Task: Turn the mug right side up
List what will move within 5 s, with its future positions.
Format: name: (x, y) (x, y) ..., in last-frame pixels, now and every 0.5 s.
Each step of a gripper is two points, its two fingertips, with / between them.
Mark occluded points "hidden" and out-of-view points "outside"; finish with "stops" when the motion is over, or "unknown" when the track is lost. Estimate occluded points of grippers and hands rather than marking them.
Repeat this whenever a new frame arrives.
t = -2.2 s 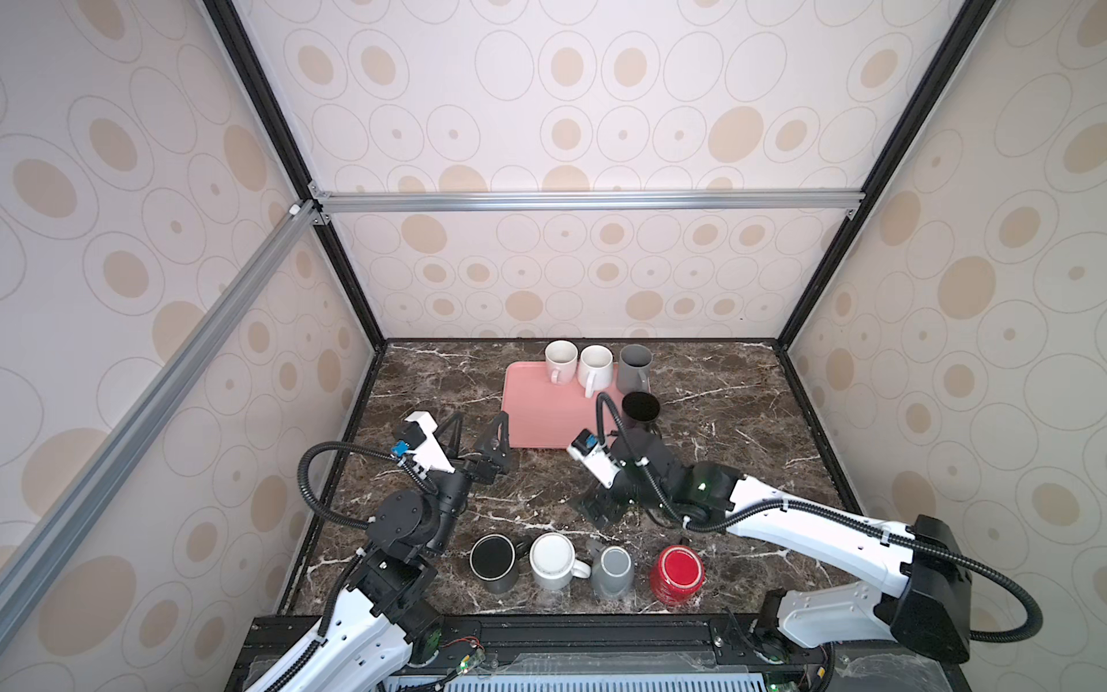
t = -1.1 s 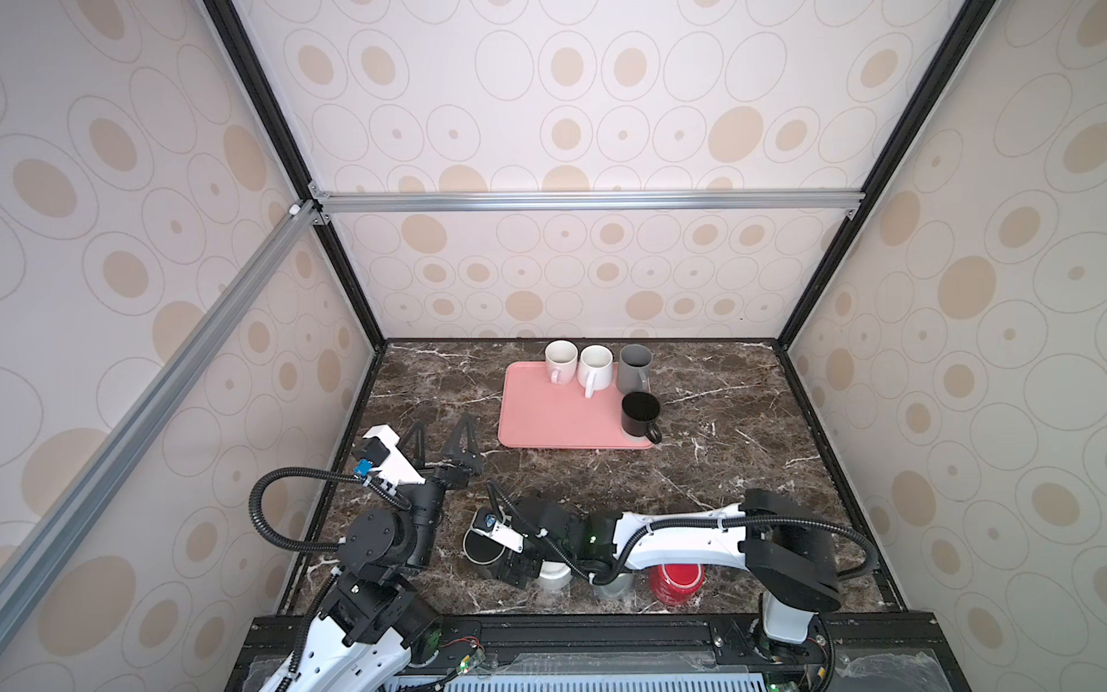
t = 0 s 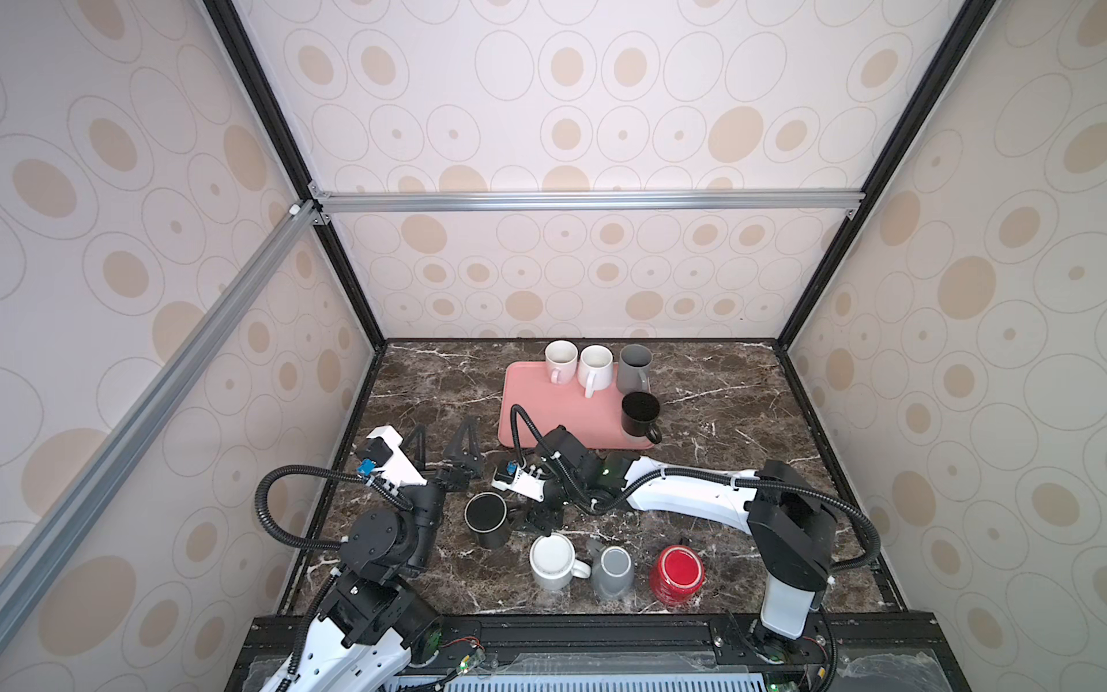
black mug: (490, 521) (490, 521) (488, 513) (508, 471) (538, 428) (558, 395) (543, 383) (527, 393) (535, 385) (541, 372) (527, 367)
robot's left gripper: (427, 422)/(471, 416) (427, 423)/(471, 416) (429, 422)/(473, 416) (436, 421)/(479, 416) (476, 419)/(515, 423) (528, 425)/(545, 434) (536, 419)/(545, 431) (536, 419)/(540, 425) (539, 416)/(542, 418) (535, 390)/(541, 390) (513, 386)/(519, 387)
robot's right gripper: (512, 528)/(519, 496) (511, 521)/(513, 505) (511, 515)/(511, 513) (522, 495)/(524, 492) (554, 445)/(557, 442) (576, 417)/(578, 415) (564, 410)/(564, 408) (551, 423)/(551, 421) (552, 426)/(554, 417) (585, 433)/(596, 420) (600, 441)/(614, 428)

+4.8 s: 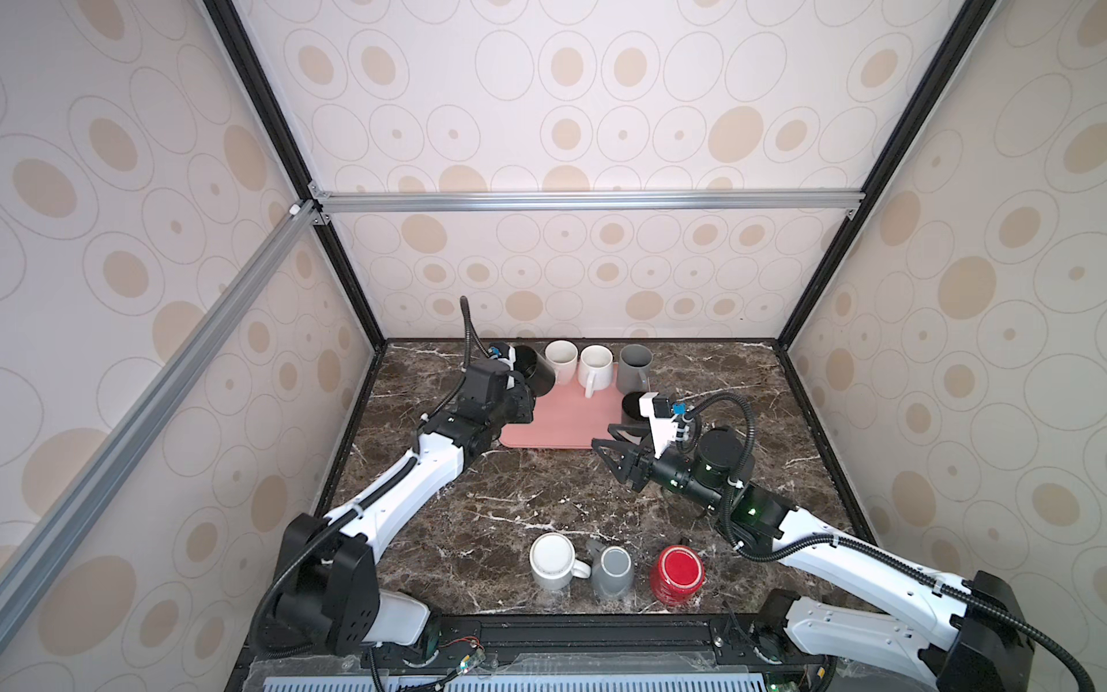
white mug with red interior: (553, 562) (553, 562) (553, 562) (553, 562) (553, 562) (553, 562) (553, 562) (552, 559) (546, 541) (542, 524) (540, 522)
robot's left gripper: (520, 390)/(526, 390) (512, 382)/(517, 382) (515, 378)/(520, 378) (516, 377)/(521, 377) (506, 371)/(524, 372) (498, 351)/(528, 348) (496, 391)/(530, 384) (485, 389)/(520, 381) (483, 394)/(518, 386) stops
robot's right gripper: (593, 442)/(607, 429) (609, 445)/(624, 433) (621, 448)/(637, 437) (628, 450)/(645, 440) (627, 454)/(647, 443) (612, 477)/(631, 462) (570, 540)/(590, 502) (562, 584)/(577, 534) (547, 554)/(564, 516) (542, 543)/(563, 507) (554, 542)/(564, 525)

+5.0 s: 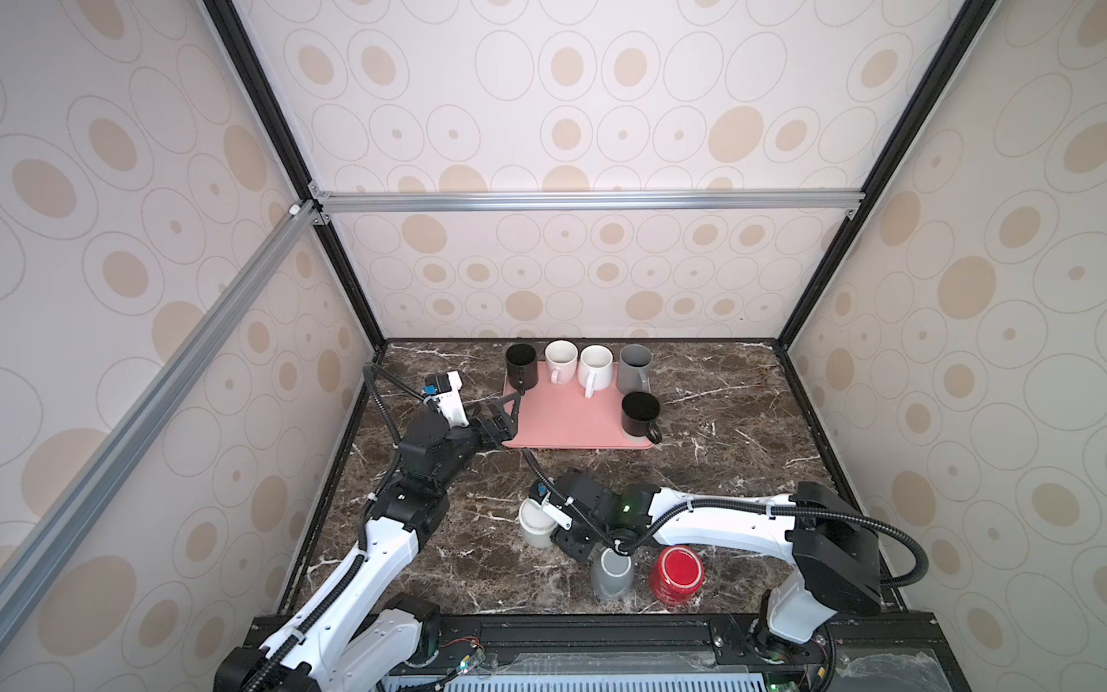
white mug with red interior: (540, 522) (538, 521) (548, 516) (567, 441) (587, 385) (574, 386) (569, 389) (574, 394) (585, 405) (592, 411) (597, 412)
robot's left gripper: (481, 402)/(516, 394) (481, 403)/(516, 395) (485, 404)/(519, 397) (498, 400)/(527, 399) (545, 413)/(559, 420) (566, 416)/(571, 425) (572, 418)/(573, 420) (568, 414)/(570, 416) (574, 413)/(578, 414) (584, 429)/(589, 430) (587, 428)/(591, 430)
robot's right gripper: (554, 542)/(564, 525) (557, 536)/(562, 528) (566, 529)/(569, 524) (579, 468)/(583, 465) (598, 406)/(600, 405) (584, 414)/(585, 411) (575, 421)/(575, 419) (581, 424)/(586, 414) (632, 433)/(647, 423) (649, 443)/(667, 434) (663, 448)/(683, 439)

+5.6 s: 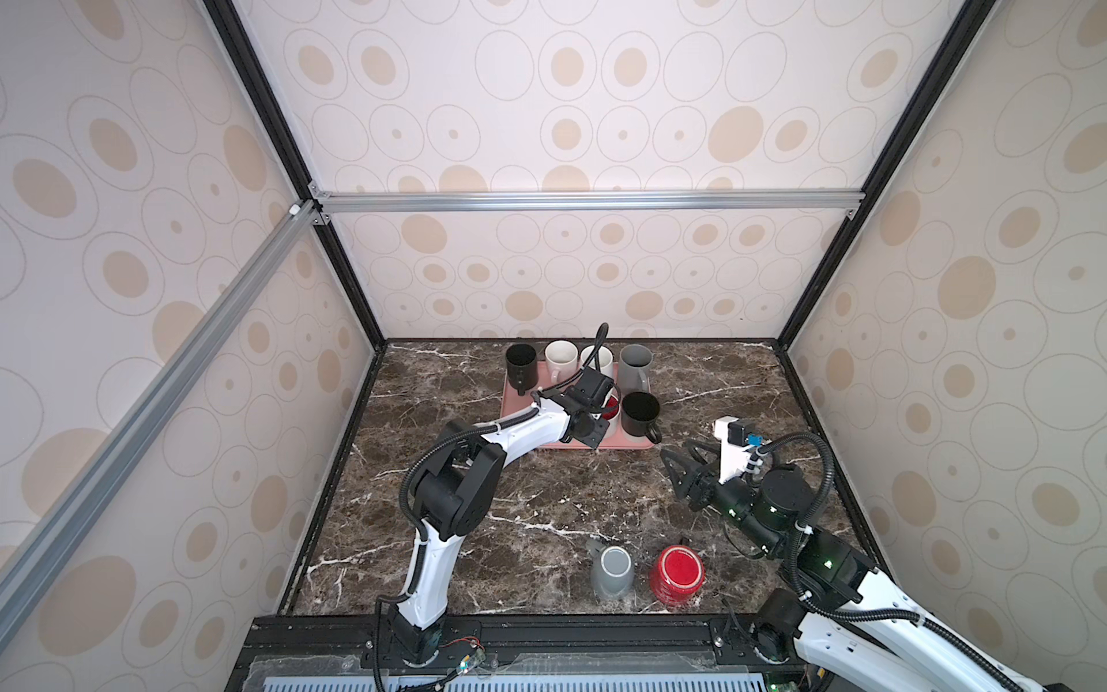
light gray mug: (612, 571) (612, 571) (612, 571) (612, 571) (610, 570) (599, 566) (596, 554) (604, 541) (604, 531) stops
robot's left gripper: (588, 426)/(594, 429) (583, 414)/(600, 423) (561, 407)/(594, 419) (542, 408)/(585, 419) (540, 410)/(582, 420) (529, 411)/(573, 420) (520, 413)/(564, 422) (527, 426)/(569, 435) (527, 437)/(569, 446) (533, 459)/(569, 467) (550, 487)/(580, 496)
robot's right gripper: (662, 451)/(684, 442) (654, 456)/(679, 446) (624, 490)/(655, 471) (600, 577)/(624, 541) (605, 584)/(627, 549) (593, 577)/(607, 543) (579, 568)/(599, 524) (607, 547)/(633, 513) (591, 542)/(611, 510) (585, 524)/(608, 490) (602, 506)/(629, 473)

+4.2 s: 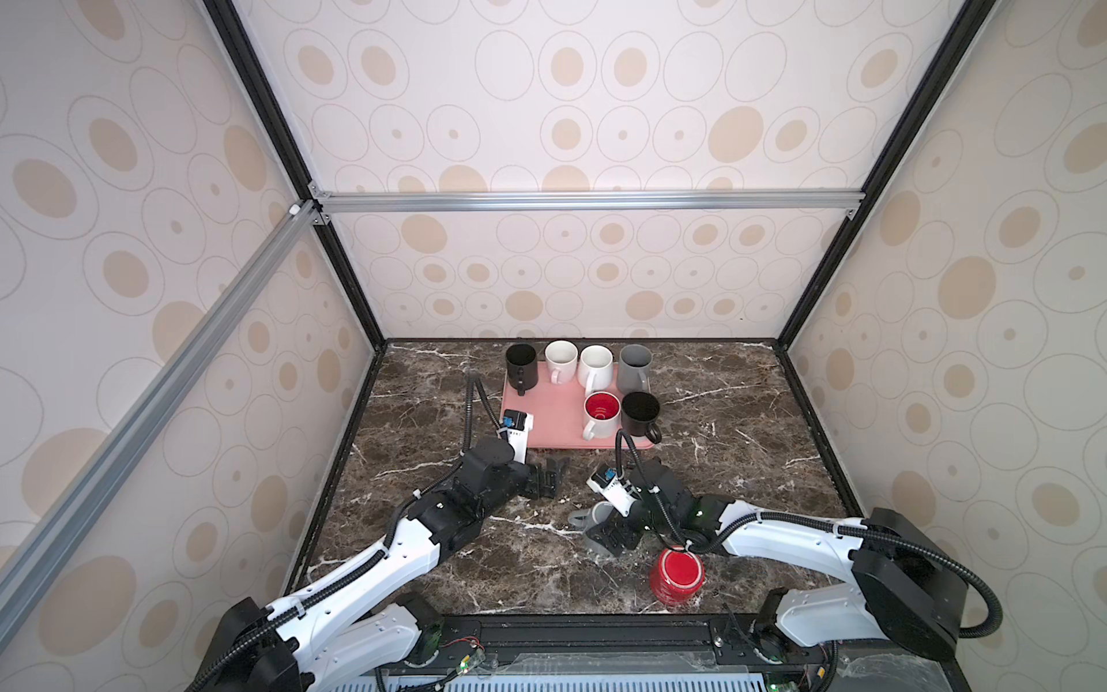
light gray mug: (602, 526) (603, 527) (606, 529) (613, 526) (620, 522) (624, 520) (623, 516) (619, 514) (605, 483) (581, 440) (576, 397)
robot's left gripper: (527, 449)/(568, 458) (541, 473)/(573, 480) (556, 495)/(586, 506) (557, 539)/(585, 553) (590, 523)/(609, 536) (599, 520)/(614, 533) (606, 520)/(612, 526) (607, 518)/(610, 522) (588, 490)/(592, 493) (558, 449)/(561, 450) (554, 412)/(558, 414)
robot's right gripper: (588, 534)/(607, 503) (591, 513)/(616, 479) (605, 503)/(634, 472) (609, 500)/(639, 471) (624, 484)/(660, 462) (627, 483)/(664, 462) (628, 484)/(665, 464) (629, 484)/(665, 464) (632, 475)/(666, 455) (610, 481)/(632, 457) (597, 468)/(609, 444)

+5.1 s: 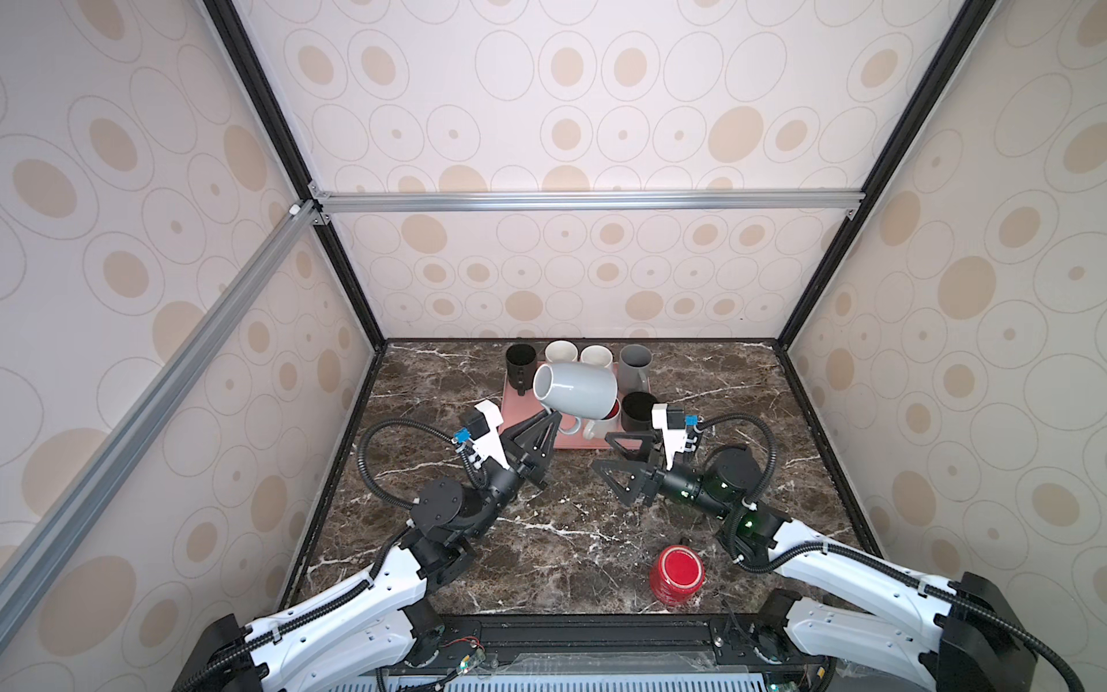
light gray mug: (576, 391) (567, 374) (561, 369) (560, 368) (558, 386) (557, 407) (562, 413) stops
robot's left gripper: (554, 408)/(557, 410) (549, 394)/(552, 397) (544, 390)/(547, 393) (539, 384)/(548, 394) (488, 404)/(517, 415) (474, 420)/(508, 426) (471, 425)/(505, 430) (470, 426)/(505, 431) (472, 426)/(507, 431) (483, 429)/(520, 434) (495, 437)/(532, 442)
robot's right gripper: (595, 463)/(606, 439) (588, 424)/(590, 395) (572, 416)/(570, 397) (568, 407)/(568, 405) (573, 406)/(575, 404) (567, 428)/(569, 426) (575, 433)/(577, 431) (577, 432)/(582, 429) (564, 431)/(584, 418) (584, 446)/(614, 430) (645, 520)/(688, 510)

